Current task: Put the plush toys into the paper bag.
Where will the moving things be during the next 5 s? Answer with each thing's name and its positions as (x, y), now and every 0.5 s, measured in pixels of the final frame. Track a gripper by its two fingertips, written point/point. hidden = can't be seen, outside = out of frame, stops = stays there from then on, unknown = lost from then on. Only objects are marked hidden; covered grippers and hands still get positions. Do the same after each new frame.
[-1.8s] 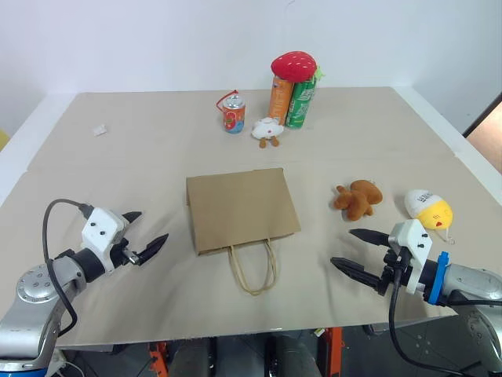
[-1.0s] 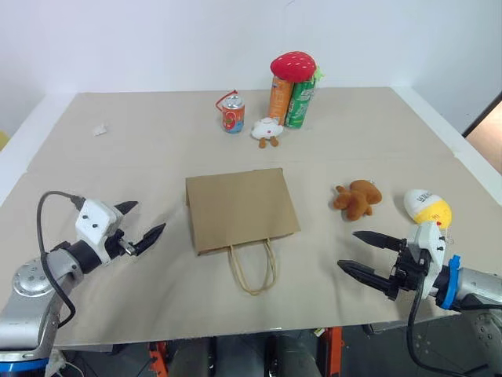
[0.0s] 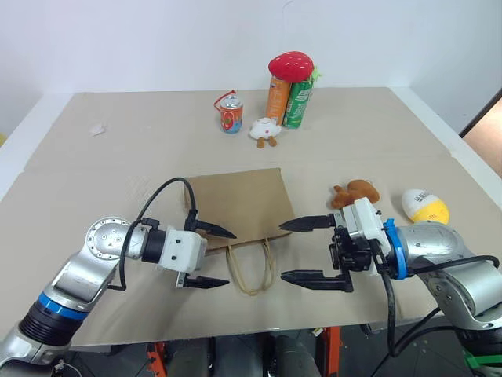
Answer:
brown paper bag: (239, 210) (239, 210) (239, 206) (239, 199) (239, 197) (242, 199) (246, 194) (247, 190) (246, 190) (243, 186) (240, 184)
brown plush bear: (355, 198) (355, 198) (355, 198) (352, 197) (351, 196) (351, 196) (346, 195) stops
white and yellow plush toy: (424, 208) (424, 208) (424, 208) (421, 207) (420, 206) (420, 206) (413, 203) stops
left gripper: (237, 238)/(230, 282) (249, 242)/(240, 277) (258, 225)/(253, 243) (263, 197)/(262, 201) (267, 183)/(267, 187) (268, 168)/(267, 172) (279, 140)/(280, 144) (284, 126)/(285, 130) (269, 130)/(270, 134) (253, 140)/(255, 144) (253, 150)/(255, 153)
right gripper: (278, 227)/(280, 276) (280, 225)/(279, 272) (286, 226)/(282, 269) (288, 217)/(278, 247) (269, 209)/(265, 218) (252, 218)/(251, 222) (245, 220)/(245, 224) (244, 220)/(244, 224) (246, 219)/(245, 223) (269, 205)/(264, 213) (359, 175)/(333, 194)

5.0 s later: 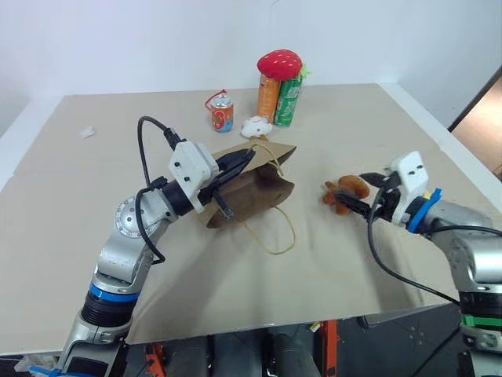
brown plush bear: (346, 193) (347, 194) (338, 180) (287, 186) (259, 199) (248, 193) (244, 190) (242, 194) stops
white and yellow plush toy: (414, 202) (416, 203) (417, 203) (417, 203) (417, 203) (417, 203) hidden hidden (413, 200) (406, 193) (356, 185)
left gripper: (253, 150)/(255, 153) (249, 146)/(250, 150) (247, 143)/(249, 147) (249, 140)/(250, 144) (248, 136)/(250, 140) (253, 138)/(254, 142) (256, 141)/(257, 144) (256, 140)/(258, 143) (258, 138)/(260, 142) stops
right gripper: (359, 175)/(333, 194) (351, 190)/(337, 200) (339, 182)/(334, 187) (294, 187)/(292, 192) (265, 200)/(263, 205) (248, 194)/(246, 199) (267, 166)/(255, 187) (344, 169)/(323, 192) (424, 194)/(401, 204) (413, 193)/(399, 200) (363, 187)/(358, 191)

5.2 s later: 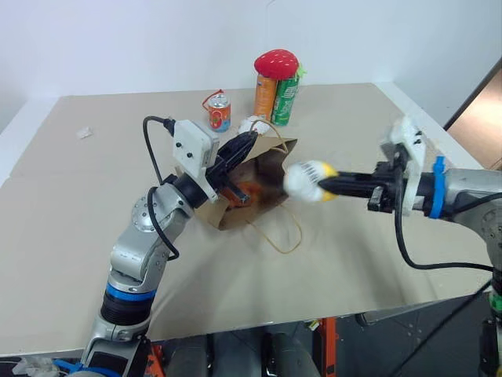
brown paper bag: (245, 181) (244, 179) (244, 179) (245, 180) (246, 179) (253, 177) (260, 181) (264, 185) (260, 186) stops
brown plush bear: (241, 195) (240, 193) (240, 192) (242, 193) (244, 192) (253, 195) (265, 195) (269, 192) (268, 189) stops
white and yellow plush toy: (311, 181) (260, 174) (246, 169) (248, 170) (249, 170) (260, 174) (271, 177) (273, 174) (264, 177) stops
left gripper: (256, 131)/(258, 135) (255, 126)/(256, 130) (255, 125)/(257, 129) (256, 124)/(258, 128) (256, 126)/(258, 130) (256, 126)/(258, 130) (261, 128)/(262, 132) (264, 132)/(265, 136) (250, 133)/(264, 145) (236, 126)/(266, 157) (233, 146)/(258, 181)
right gripper: (319, 181)/(318, 185) (268, 175)/(267, 179) (269, 179)/(264, 193) (300, 198)/(287, 225) (290, 212)/(289, 216) (297, 203)/(296, 207) (305, 176)/(304, 180) (304, 159)/(304, 163) (329, 136)/(311, 162) (354, 120)/(331, 140) (358, 157)/(350, 165)

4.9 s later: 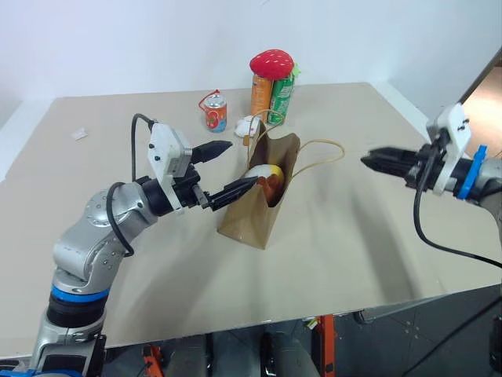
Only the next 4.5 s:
brown paper bag: (259, 186) (258, 186) (256, 185) (254, 185) (255, 184) (259, 186) (256, 196) (261, 219) (268, 238) (267, 237)
brown plush bear: (267, 188) (263, 189) (260, 189) (257, 188) (257, 188) hidden hidden hidden (257, 237) (252, 241)
white and yellow plush toy: (263, 177) (261, 177) (260, 177) (257, 176) (259, 176) (265, 174) hidden hidden (284, 234) (282, 236)
left gripper: (233, 143)/(259, 177) (231, 160)/(257, 195) (230, 177)/(255, 212) (236, 181)/(260, 214) (238, 177)/(260, 200) (248, 189)/(250, 192) (235, 191)/(236, 195) (228, 205)/(228, 209) (228, 211)/(228, 223) (224, 166)/(226, 210)
right gripper: (369, 152)/(361, 159) (313, 181)/(309, 187) (258, 210)/(257, 214) (255, 208)/(254, 212) (255, 209)/(254, 213) (264, 203)/(264, 211) (304, 172)/(303, 201) (335, 153)/(335, 195) (345, 157)/(347, 198) (351, 152)/(351, 191)

